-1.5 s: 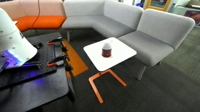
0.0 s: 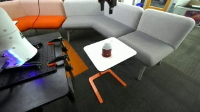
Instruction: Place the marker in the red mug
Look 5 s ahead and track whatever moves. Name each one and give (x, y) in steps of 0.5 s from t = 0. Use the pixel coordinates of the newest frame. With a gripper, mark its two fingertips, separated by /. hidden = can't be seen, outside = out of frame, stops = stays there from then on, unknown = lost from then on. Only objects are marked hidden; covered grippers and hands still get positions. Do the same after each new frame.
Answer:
white marker with black cap: (109, 42) (109, 42) (109, 42) (109, 42) (109, 42) (109, 42) (111, 37) (110, 39) (109, 40) (107, 46) (106, 49)
gripper: (111, 14)/(103, 11) (111, 31)/(104, 27) (112, 37)/(105, 34) (112, 41)/(106, 37) (110, 43)/(106, 40) (109, 43)/(108, 42) (112, 38)/(110, 38) (110, 37)/(108, 36) (109, 41)/(107, 40) (107, 46)/(105, 46) (116, 43)/(110, 42)

